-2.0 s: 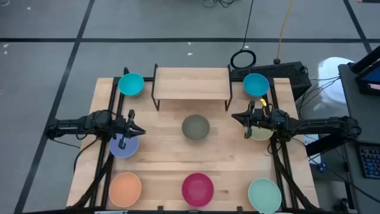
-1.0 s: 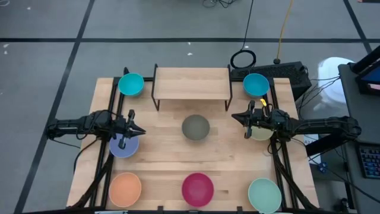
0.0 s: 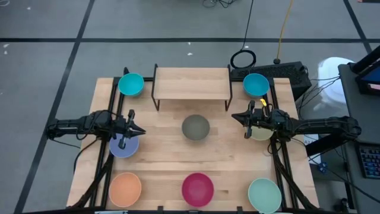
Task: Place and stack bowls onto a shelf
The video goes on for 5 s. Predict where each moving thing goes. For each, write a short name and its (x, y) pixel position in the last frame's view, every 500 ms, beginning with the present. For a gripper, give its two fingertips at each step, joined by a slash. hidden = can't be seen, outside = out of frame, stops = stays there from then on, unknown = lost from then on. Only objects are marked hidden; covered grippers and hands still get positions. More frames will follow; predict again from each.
robot's left gripper: (146, 133)/(146, 134) (147, 125)/(147, 127) (146, 119)/(146, 120) (145, 111)/(145, 113) (137, 102)/(137, 103) (139, 110)/(139, 111) (150, 123)/(150, 125) (154, 125)/(155, 127) (156, 128)/(156, 130) (165, 130)/(166, 134) (175, 135)/(174, 139)
robot's right gripper: (232, 115)/(232, 115) (233, 114)/(233, 114) (235, 110)/(235, 110) (234, 110)/(234, 110) (236, 108)/(236, 108) (236, 108)/(236, 108) (236, 108)/(236, 108) (236, 107)/(236, 107) (236, 107)/(236, 107) (237, 102)/(237, 102) (243, 98)/(243, 98)

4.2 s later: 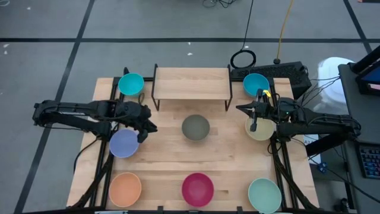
gray bowl: (196, 128) (196, 128) (196, 128) (196, 128) (196, 128) (196, 128) (194, 128) (189, 126) (185, 118) (178, 97) (172, 76)
robot's left gripper: (157, 128)/(158, 131) (171, 134)/(170, 139) (177, 134)/(176, 139) (178, 132)/(177, 137) (183, 134)/(182, 139) (185, 134)/(184, 138) (186, 135)/(184, 139) (185, 138)/(184, 139) (188, 138)/(188, 138) (188, 118)/(188, 118) (175, 89)/(175, 90)
robot's right gripper: (236, 106)/(236, 106) (238, 100)/(238, 100) (245, 97)/(245, 97) stops

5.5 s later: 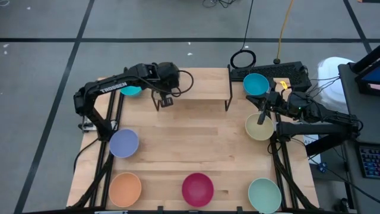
robot's left gripper: (170, 90)/(170, 90) (172, 93)/(172, 94) (172, 93)/(172, 94) (171, 91)/(172, 94) (170, 87)/(171, 91) (170, 82)/(171, 87) (166, 94)/(166, 99) (161, 99)/(162, 105) (161, 100)/(162, 105) (157, 102)/(158, 107) (149, 105)/(149, 110)
robot's right gripper: (246, 97)/(246, 97) (246, 97)/(246, 97) (246, 97)/(246, 97) (246, 97)/(246, 97) (246, 97)/(246, 97) (246, 97)/(246, 97) (246, 94)/(246, 94) (247, 95)/(248, 94) (247, 94)/(247, 93) (245, 100)/(247, 96) (248, 120)/(249, 117)

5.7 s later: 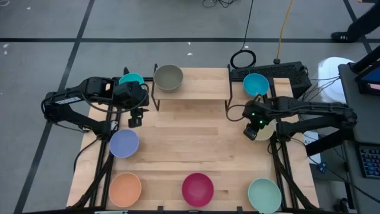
cream bowl: (260, 127) (260, 127) (260, 127) (262, 126) (259, 123) (259, 110) (256, 91) (239, 75) (220, 70) (215, 75) (216, 77)
robot's right gripper: (245, 132)/(246, 130) (243, 132)/(245, 129) (245, 133)/(247, 130) (249, 136)/(250, 133) (248, 135)/(248, 135) (253, 126)/(253, 126) (252, 106)/(252, 106) (236, 90)/(236, 90) (215, 90)/(215, 90) (216, 88)/(216, 88) (218, 93)/(218, 93)

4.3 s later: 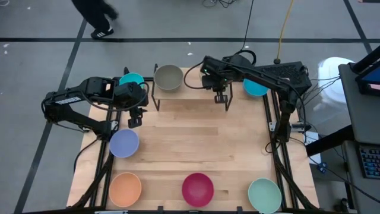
robot's left gripper: (146, 106)/(147, 111) (146, 106)/(147, 111) (146, 106)/(147, 111) (146, 106)/(147, 111) (146, 107)/(146, 112) (154, 119)/(153, 124) (171, 140)/(172, 145) (186, 161)/(188, 165) (185, 172)/(187, 176) stops
robot's right gripper: (214, 88)/(214, 88) (217, 92)/(217, 92) (216, 95)/(216, 93) (218, 93)/(217, 88) (222, 91)/(221, 86) (232, 86)/(232, 79) (240, 82)/(241, 75) (243, 81)/(244, 74) stops

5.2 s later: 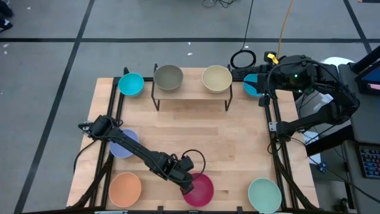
magenta bowl: (198, 190) (198, 190) (197, 190) (198, 181) (192, 151) (173, 112) (165, 84) (165, 81) (166, 78) stops
robot's left gripper: (187, 174)/(189, 178) (186, 176)/(189, 180) (188, 177)/(190, 180) (193, 173)/(193, 174) (184, 135)/(184, 135) (163, 97)/(163, 97) (153, 69)/(154, 69) (157, 62)/(158, 63) (158, 67)/(158, 67) (156, 70)/(157, 70) (160, 67)/(161, 68)

